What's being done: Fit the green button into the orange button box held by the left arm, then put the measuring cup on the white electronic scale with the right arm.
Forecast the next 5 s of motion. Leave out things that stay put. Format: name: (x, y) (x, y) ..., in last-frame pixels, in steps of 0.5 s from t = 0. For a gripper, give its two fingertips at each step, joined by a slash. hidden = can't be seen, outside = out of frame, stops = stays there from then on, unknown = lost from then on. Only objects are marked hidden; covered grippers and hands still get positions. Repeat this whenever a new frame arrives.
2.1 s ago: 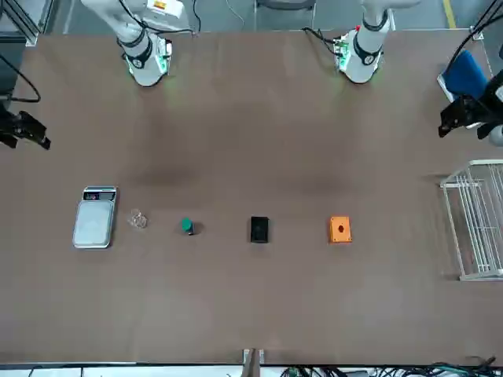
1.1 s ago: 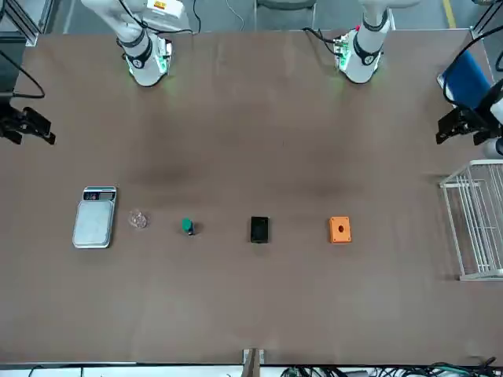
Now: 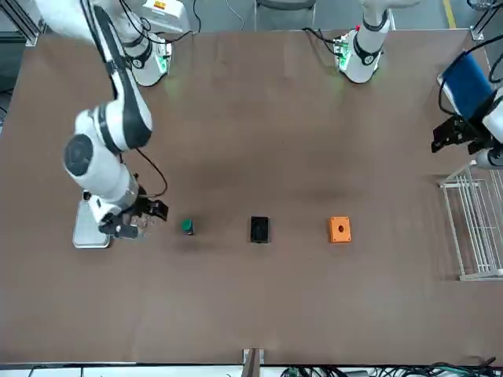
green push button: (187, 226) (187, 226) (187, 226) (187, 226) (187, 226) (187, 226) (203, 222) (251, 210) (259, 222) stops
left gripper: (141, 222)/(165, 220) (176, 230)/(195, 229) (179, 231)/(197, 229) (181, 231)/(195, 229) (182, 230)/(194, 229) (183, 230)/(192, 229) (200, 226)/(210, 225) (247, 214)/(256, 213) (255, 225)/(265, 224) stops
right gripper: (433, 152)/(471, 153) (431, 157)/(468, 159) (426, 162)/(462, 163) (420, 170)/(455, 171) (415, 178)/(448, 180) (409, 186)/(442, 188) (380, 218)/(409, 218) (349, 219)/(373, 219) (332, 225)/(355, 225) (330, 228)/(352, 228) (329, 229)/(350, 229)

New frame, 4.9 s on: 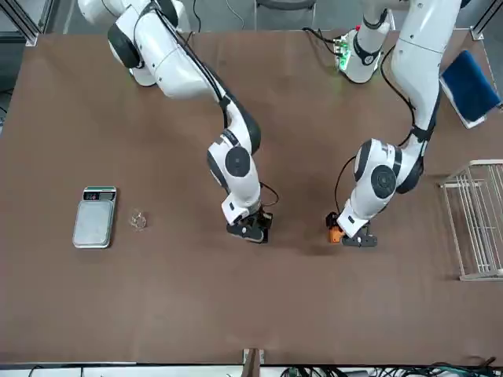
orange button box: (340, 229) (340, 229) (340, 230) (341, 232) (342, 233) (343, 234) (331, 230) (314, 222) (286, 214) (267, 214) (261, 219)
left gripper: (255, 229)/(264, 228) (255, 229)/(264, 228) (255, 229)/(265, 228) (255, 229)/(265, 228) (254, 229)/(266, 228) (253, 230)/(268, 228) (251, 231)/(270, 228) (225, 229)/(247, 227) (154, 217)/(182, 216) (75, 174)/(108, 176) (35, 166)/(68, 169)
right gripper: (329, 229)/(351, 229) (329, 230)/(350, 230) (329, 231)/(350, 231) (331, 231)/(352, 231) (332, 232)/(353, 232) (332, 232)/(354, 232) (318, 229)/(341, 229) (302, 221)/(324, 221) (273, 214)/(296, 214) (255, 214)/(277, 214) (249, 220)/(271, 220)

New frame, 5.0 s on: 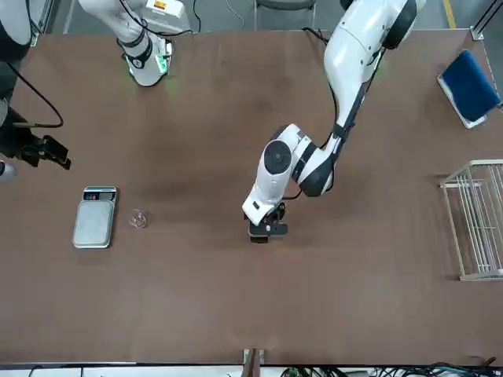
left gripper: (35, 166)/(68, 169) (52, 167)/(84, 168) (99, 190)/(127, 191) (120, 210)/(144, 211) (127, 220)/(148, 221) (130, 223)/(150, 224) (130, 224)/(149, 225) (131, 223)/(146, 225) stops

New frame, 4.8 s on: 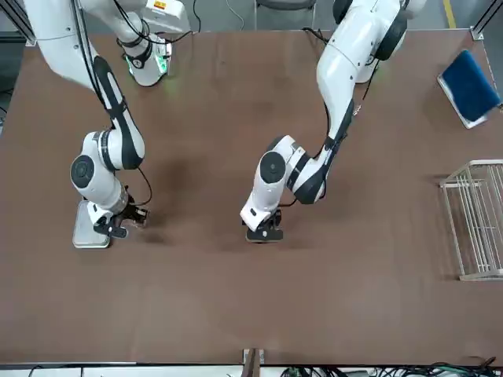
clear measuring cup: (138, 219) (138, 221) (138, 222) (138, 220) (135, 221) (106, 218) (81, 218) (79, 221) (86, 223) stops
left gripper: (131, 222)/(144, 225) (130, 222)/(143, 225) (130, 223)/(144, 226) (131, 221)/(144, 224) (128, 222)/(141, 225) (97, 217)/(109, 219) (72, 215)/(83, 218) (72, 220)/(83, 222) (77, 222)/(87, 224) (77, 223)/(90, 224) (77, 223)/(92, 224)

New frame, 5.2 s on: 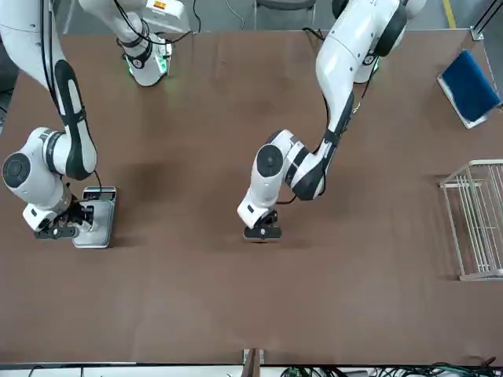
left gripper: (77, 223)/(93, 224) (79, 221)/(96, 221) (78, 216)/(96, 215) (61, 196)/(85, 194) (45, 176)/(75, 172) (34, 161)/(67, 157) (30, 155)/(64, 151) (27, 148)/(61, 144) (25, 144)/(60, 140) stops

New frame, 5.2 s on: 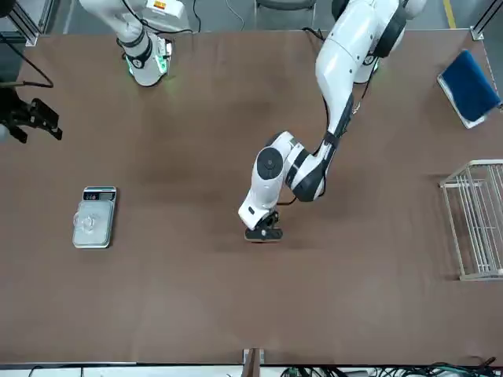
right gripper: (256, 225)/(261, 225) (256, 225)/(261, 225) (257, 224)/(261, 224) (257, 224)/(262, 224) (257, 224)/(262, 224) (258, 224)/(262, 224) (271, 219)/(278, 219) (309, 211)/(328, 211) (356, 197)/(386, 197) (396, 170)/(432, 170) (409, 152)/(447, 153)

